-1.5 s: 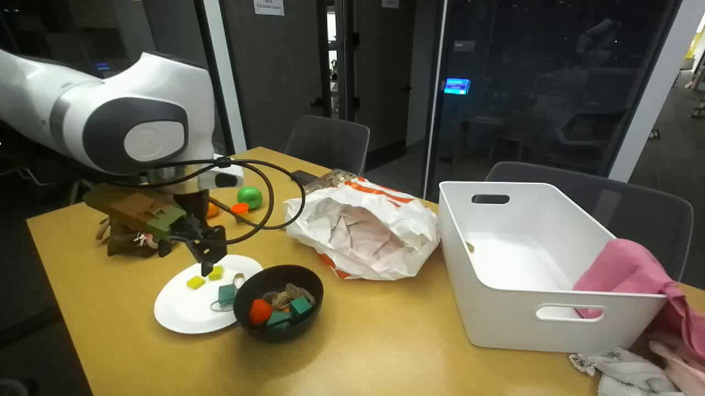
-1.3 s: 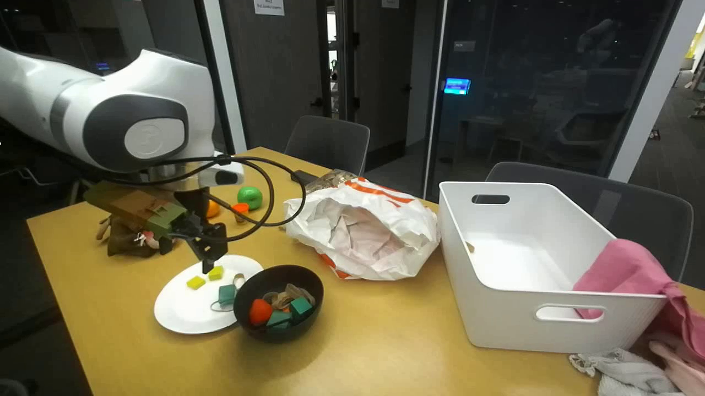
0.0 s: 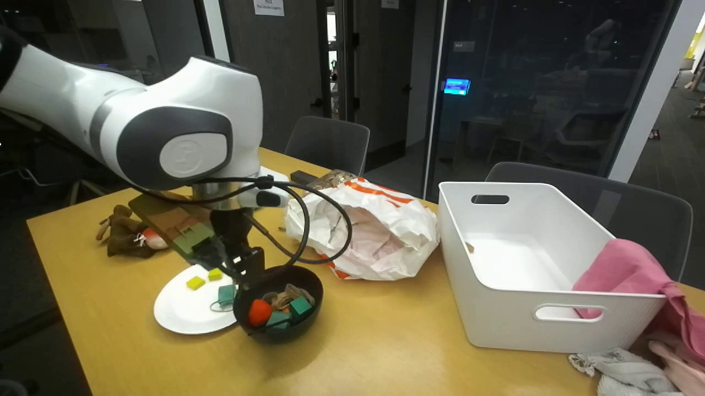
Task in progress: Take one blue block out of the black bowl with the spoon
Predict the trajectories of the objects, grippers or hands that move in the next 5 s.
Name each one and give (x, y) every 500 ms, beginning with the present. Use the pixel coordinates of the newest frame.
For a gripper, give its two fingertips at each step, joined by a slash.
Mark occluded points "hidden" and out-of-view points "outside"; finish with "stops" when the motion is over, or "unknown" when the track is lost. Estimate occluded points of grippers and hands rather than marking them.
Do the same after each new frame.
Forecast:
gripper: (245, 295)/(214, 268) (247, 333)/(219, 300) (258, 344)/(230, 309) (268, 348)/(241, 312) (266, 347)/(249, 323) (259, 336)/(257, 333) (258, 331)/(256, 327) (234, 329)/(231, 325) (227, 318)/(225, 314) (242, 299)/(241, 295) (257, 292)/(255, 288)

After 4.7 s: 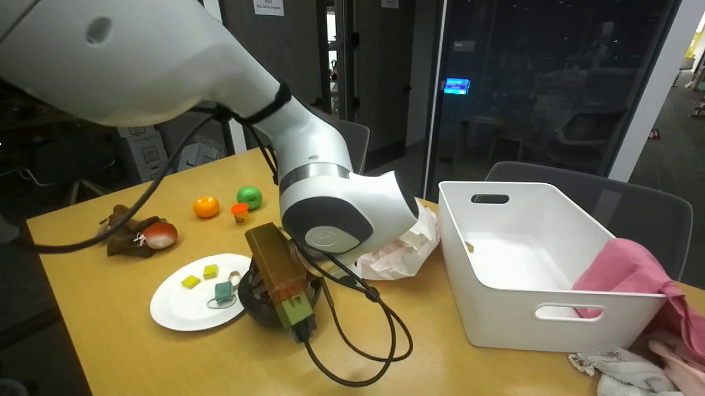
gripper: (247, 299)/(245, 295) (257, 289)/(255, 285) (255, 290)/(253, 286) (249, 286)/(247, 282) (234, 279)/(231, 275) (216, 278)/(213, 274) (237, 265)/(233, 262) (261, 272)/(258, 269) (259, 288)/(255, 284) (275, 297)/(266, 288) (273, 298)/(246, 269)

